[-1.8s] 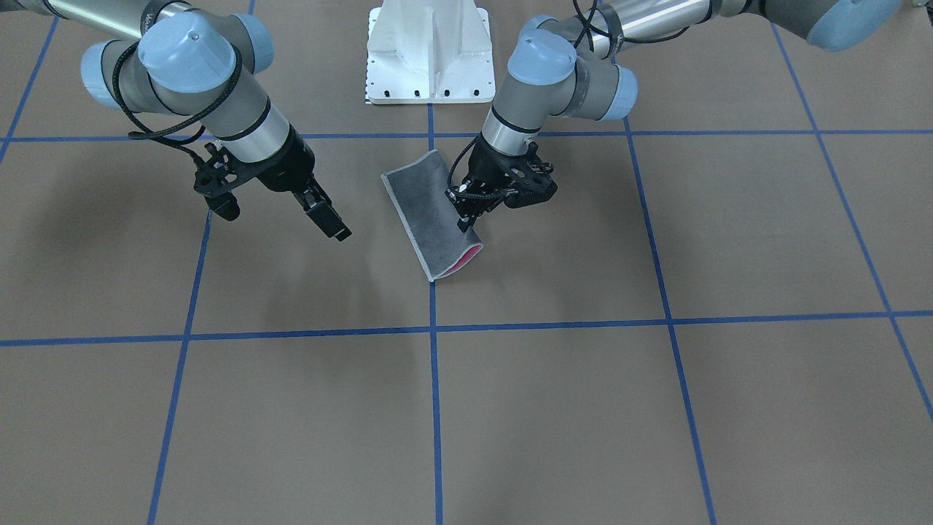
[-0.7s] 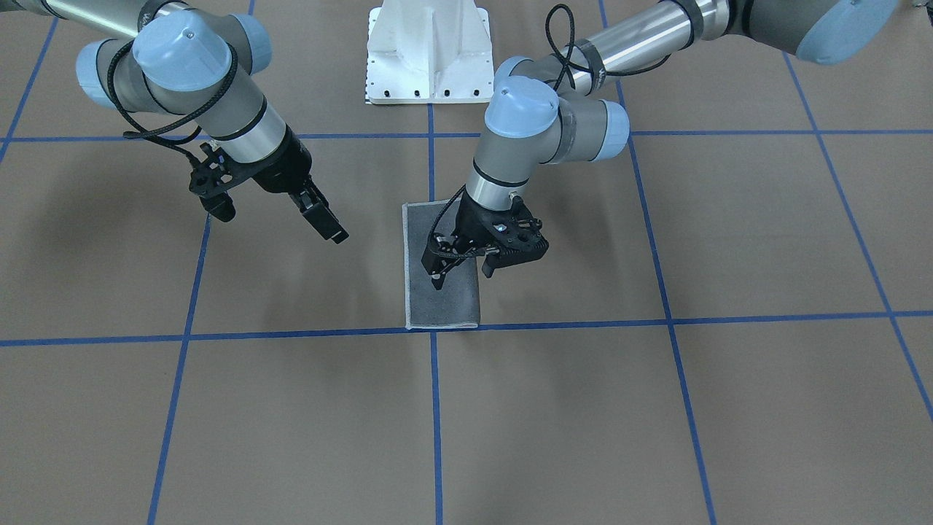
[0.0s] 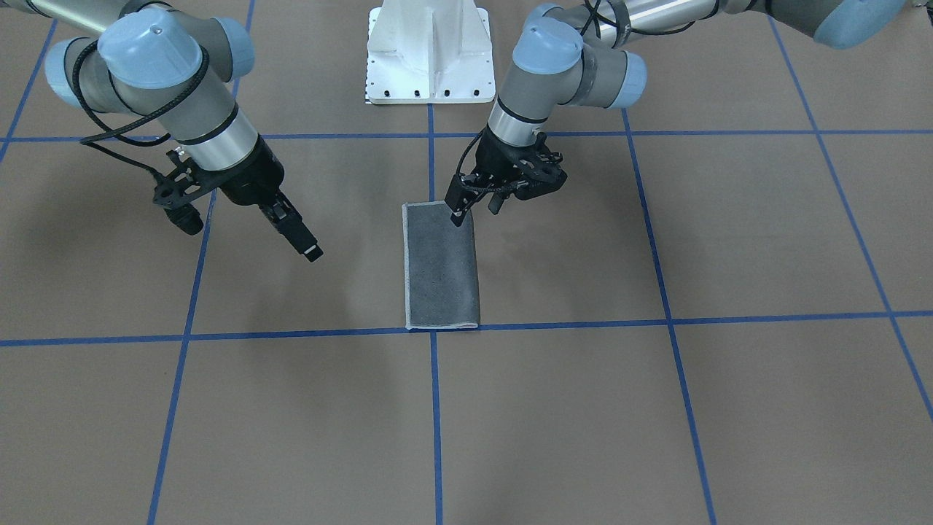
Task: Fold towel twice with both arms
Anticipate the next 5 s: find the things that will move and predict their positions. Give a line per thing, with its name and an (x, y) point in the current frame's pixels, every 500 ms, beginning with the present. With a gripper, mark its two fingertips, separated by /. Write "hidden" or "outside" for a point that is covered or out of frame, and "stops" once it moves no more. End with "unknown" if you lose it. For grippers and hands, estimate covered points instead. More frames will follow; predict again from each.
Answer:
grey towel with pink inner side: (440, 265) (440, 265) (440, 265) (440, 265) (440, 265) (440, 265) (440, 267) (440, 268) (439, 284) (439, 298) (441, 304)
robot's left gripper: (491, 213)/(454, 225) (474, 197)/(446, 205) (470, 198)/(445, 206) (467, 201)/(445, 208) (466, 202)/(446, 209) (463, 204)/(448, 208) (455, 205)/(454, 205) (450, 209)/(449, 209) (439, 247)/(438, 247) (451, 286)/(450, 286) (452, 312)/(451, 312)
robot's right gripper: (316, 257)/(291, 225) (274, 270)/(245, 240) (264, 270)/(236, 240) (260, 271)/(232, 240) (260, 271)/(232, 240) (260, 271)/(232, 240) (260, 272)/(233, 241) (259, 272)/(231, 241) (251, 275)/(224, 244) stops

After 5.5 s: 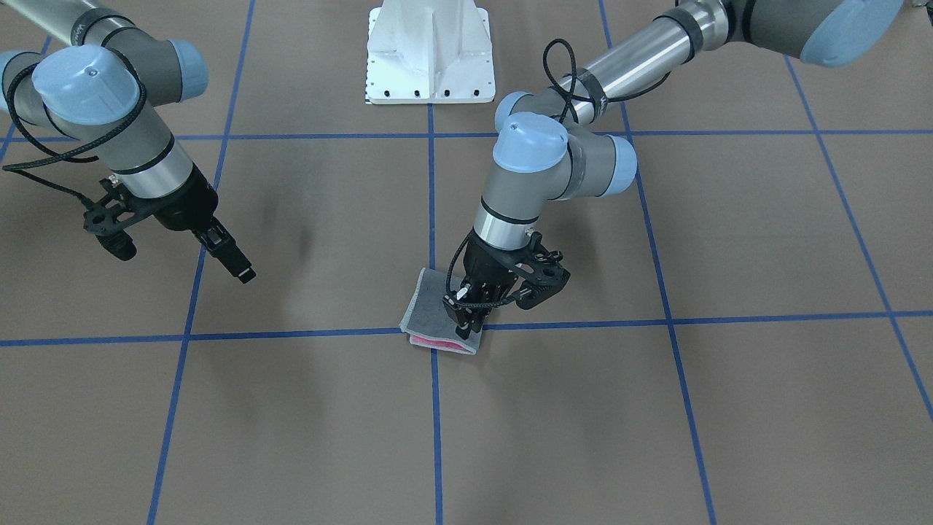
grey towel with pink inner side: (443, 311) (443, 311) (447, 309) (453, 307) (459, 303) stops
robot's left gripper: (468, 332)/(460, 336) (486, 328)/(448, 348) (473, 319)/(434, 338) (483, 310)/(445, 328) (487, 298)/(450, 314) (485, 282)/(447, 295) (550, 260)/(509, 272) (686, 237)/(630, 239) (864, 239)/(797, 231) outside/(905, 216) outside/(920, 209)
robot's right gripper: (249, 279)/(222, 247) (253, 283)/(226, 251) (248, 285)/(221, 252) (246, 286)/(220, 253) (246, 285)/(220, 253) (244, 285)/(218, 252) (212, 284)/(184, 252) (121, 292)/(69, 274) outside outside outside

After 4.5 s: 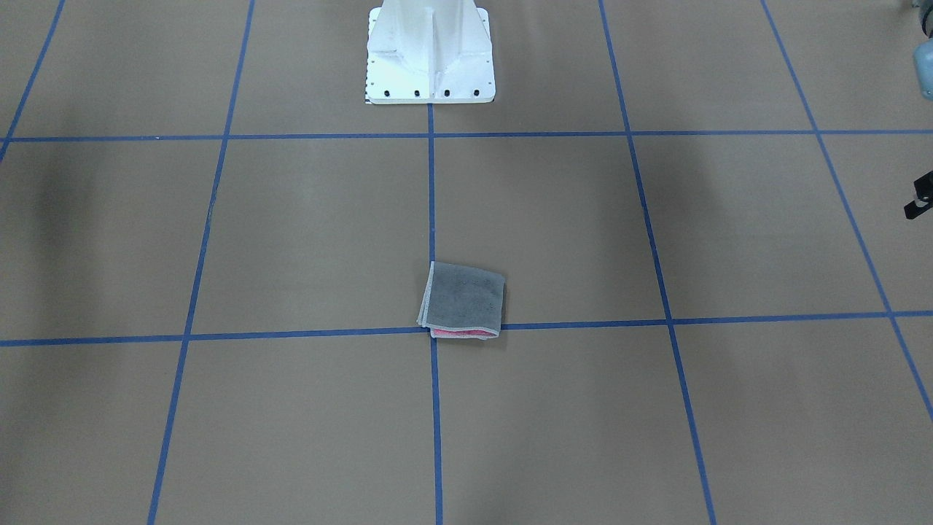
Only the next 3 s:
robot's left gripper: outside/(906, 216) outside/(920, 208) outside/(922, 204) outside stops

